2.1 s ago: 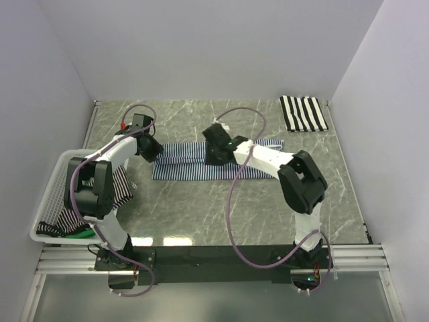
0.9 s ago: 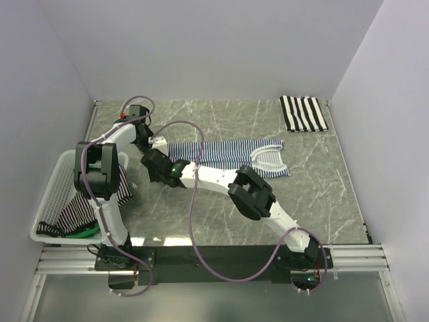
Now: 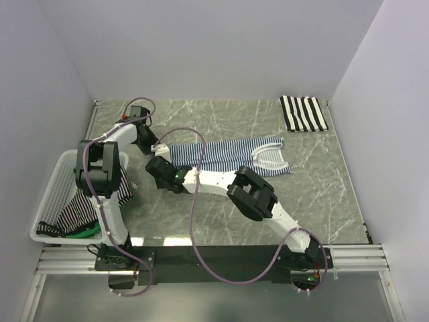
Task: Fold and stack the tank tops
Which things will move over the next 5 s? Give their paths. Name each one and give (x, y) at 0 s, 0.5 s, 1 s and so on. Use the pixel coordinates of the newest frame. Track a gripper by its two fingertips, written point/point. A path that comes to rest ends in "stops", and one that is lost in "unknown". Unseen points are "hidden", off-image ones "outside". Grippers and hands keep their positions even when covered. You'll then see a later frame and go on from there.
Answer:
blue and white striped tank top: (222, 160) (231, 167) (232, 167) (233, 168) (233, 168) (233, 168) (232, 169) (231, 172) stops
robot's left gripper: (154, 152)/(158, 149) (155, 166)/(161, 161) (168, 180)/(174, 175) (169, 183)/(175, 179) (170, 185)/(175, 181) (172, 184)/(173, 184) (172, 182)/(172, 182) (169, 181)/(171, 179) (175, 174)/(176, 173) (196, 188)/(196, 187) (194, 196)/(194, 196)
robot's right gripper: (161, 180)/(161, 180) (190, 208)/(190, 208) (193, 210)/(199, 208) (188, 216)/(194, 212) (193, 212)/(199, 209) (194, 210)/(194, 210) (194, 219)/(194, 219) (190, 221)/(196, 218) (192, 195)/(192, 195) (208, 194)/(208, 194) (205, 189)/(205, 189)

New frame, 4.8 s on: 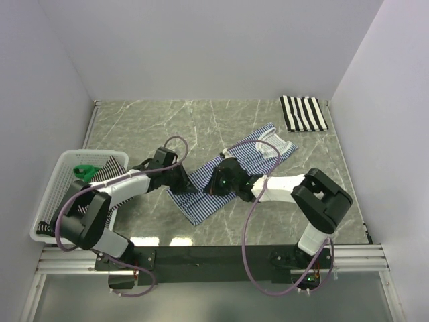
blue and white striped tank top: (231, 173) (231, 173) (231, 173) (231, 173) (231, 173) (231, 173) (230, 174) (225, 175) (221, 175) (228, 172) (233, 170)
robot's left gripper: (197, 191)/(197, 191) (193, 199)/(193, 199) (189, 190)/(193, 188) (169, 190)/(176, 184) (168, 193)/(175, 186) (169, 191)/(174, 186) (168, 189)/(168, 189) (157, 180)/(157, 180) (157, 163)/(157, 163) (195, 143)/(195, 143) (218, 139)/(218, 139)
robot's right gripper: (204, 190)/(204, 190) (206, 190)/(206, 190) (207, 189)/(207, 189) (189, 211)/(195, 208) (186, 221)/(194, 215) (191, 223)/(197, 218) (191, 219)/(191, 219) (179, 219)/(179, 219) (172, 206)/(172, 206) (201, 187)/(201, 187) (224, 183)/(224, 183)

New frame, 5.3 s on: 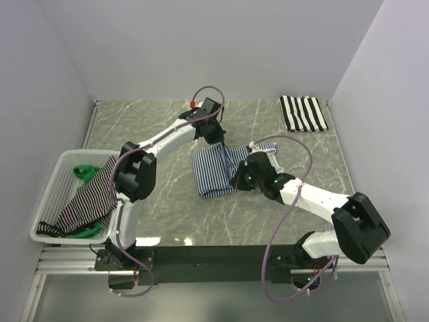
robot's left gripper: (223, 140)/(223, 140) (230, 140)/(230, 140) (233, 143)/(239, 139) (207, 137)/(210, 135) (194, 157)/(199, 153) (195, 161)/(200, 158) (192, 164)/(200, 158) (194, 164)/(200, 159) (197, 161)/(200, 159) stops
robot's right gripper: (230, 183)/(230, 183) (238, 182)/(238, 182) (242, 187)/(248, 189) (243, 172)/(250, 174) (213, 181)/(219, 181) (221, 188)/(228, 188) (201, 187)/(210, 184) (201, 194)/(210, 190) (202, 194)/(206, 192) (206, 191)/(206, 191) (208, 187)/(208, 187)

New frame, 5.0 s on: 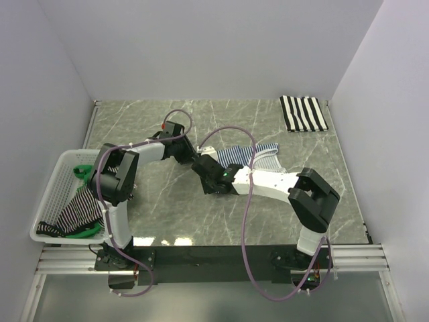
blue and white striped tank top: (239, 170) (239, 170) (223, 175) (203, 176) (213, 176) (224, 176) (231, 177) (237, 177) (241, 180) stops
robot's left gripper: (194, 160)/(199, 157) (198, 161)/(200, 159) (181, 164)/(181, 164) (172, 144)/(172, 144) (209, 140)/(209, 140) (231, 149)/(231, 149) (243, 149)/(243, 149) (255, 155)/(255, 155) (257, 151)/(263, 149) (236, 136)/(236, 136) (228, 181)/(228, 181)
robot's right gripper: (208, 186)/(208, 186) (207, 188)/(207, 188) (190, 196)/(190, 196) (170, 187)/(170, 187) (204, 182)/(204, 182) (229, 189)/(229, 189) (249, 189)/(249, 189) (258, 195)/(258, 195) (261, 201)/(264, 204) (260, 183)/(267, 188) (256, 181)/(262, 185)

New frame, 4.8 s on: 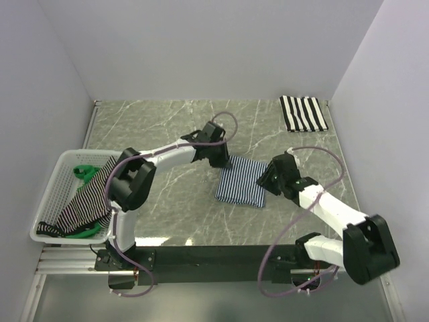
blue and white striped tank top: (242, 180) (244, 183) (239, 185) (239, 185) (239, 185) (239, 191) (239, 191) (232, 181) (231, 157) (238, 144) (239, 143)
robot's left gripper: (232, 168)/(232, 168) (229, 184)/(230, 184) (226, 174)/(232, 171) (225, 166)/(230, 165) (233, 190)/(237, 190) (234, 201)/(237, 201) (234, 201)/(238, 201) (227, 174)/(231, 174) (193, 138)/(197, 137) (189, 155)/(193, 153) (189, 154)/(193, 153)
robot's right gripper: (257, 182)/(264, 186) (249, 170)/(256, 173) (222, 137)/(229, 138) (252, 167)/(261, 172) (250, 198)/(259, 206) (246, 201)/(254, 210) (246, 199)/(252, 206) (250, 194)/(250, 194) (247, 156)/(247, 156) (249, 138)/(260, 136) (247, 161)/(258, 169)

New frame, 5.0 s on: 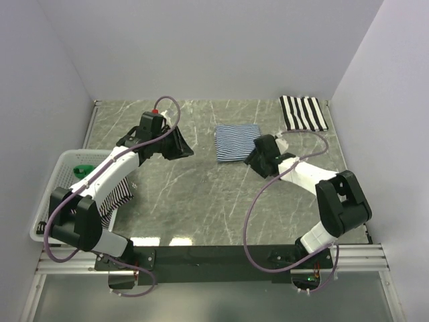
blue and white striped tank top: (239, 143) (239, 143) (239, 143) (239, 139) (239, 131) (246, 121) (270, 117) (271, 114) (284, 107) (291, 106) (296, 103)
robot's left gripper: (189, 155)/(193, 153) (183, 156)/(187, 153) (181, 157)/(186, 155) (180, 158)/(184, 156) (179, 159)/(183, 157) (179, 159)/(183, 157) (179, 163)/(183, 161) (179, 166)/(183, 164) stops
robot's right gripper: (246, 162)/(256, 170) (242, 147)/(247, 159) (241, 151)/(243, 164) (240, 149)/(242, 159) (251, 151)/(251, 151) (262, 124)/(262, 124) (286, 115)/(286, 115) (283, 109)/(283, 109) (293, 99)/(293, 99) (303, 99)/(303, 99) (310, 96)/(310, 96)

